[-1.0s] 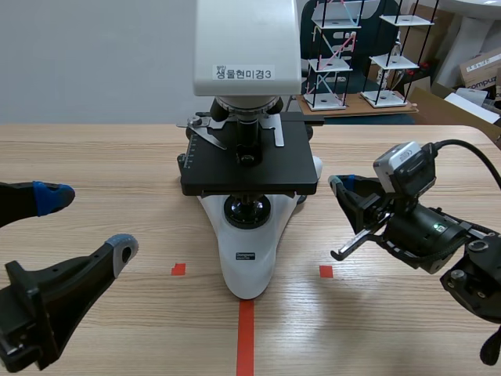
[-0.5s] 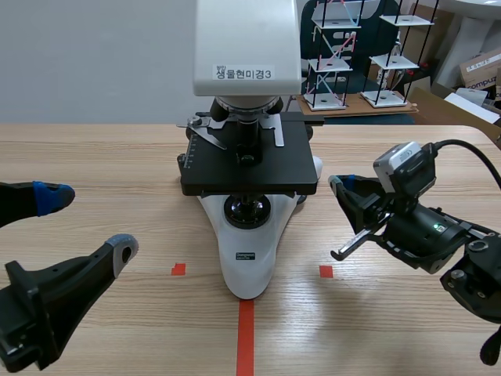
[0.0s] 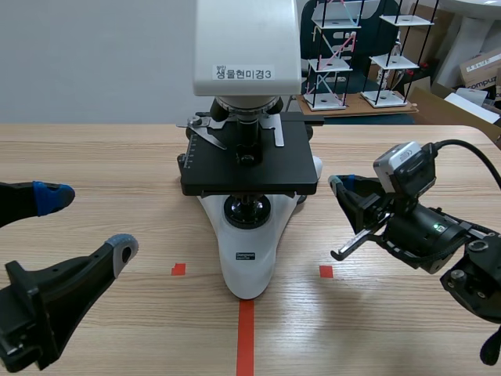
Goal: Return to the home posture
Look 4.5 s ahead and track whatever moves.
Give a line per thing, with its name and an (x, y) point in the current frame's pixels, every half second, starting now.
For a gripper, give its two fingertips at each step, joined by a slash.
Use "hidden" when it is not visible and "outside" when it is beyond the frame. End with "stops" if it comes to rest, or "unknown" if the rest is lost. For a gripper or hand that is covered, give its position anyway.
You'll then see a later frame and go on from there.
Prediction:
robot's right gripper: (338, 180)/(339, 180) (338, 180)/(339, 180) (338, 180)/(339, 180) (346, 234)/(393, 204) (349, 267)/(416, 206) (356, 272)/(423, 207) stops

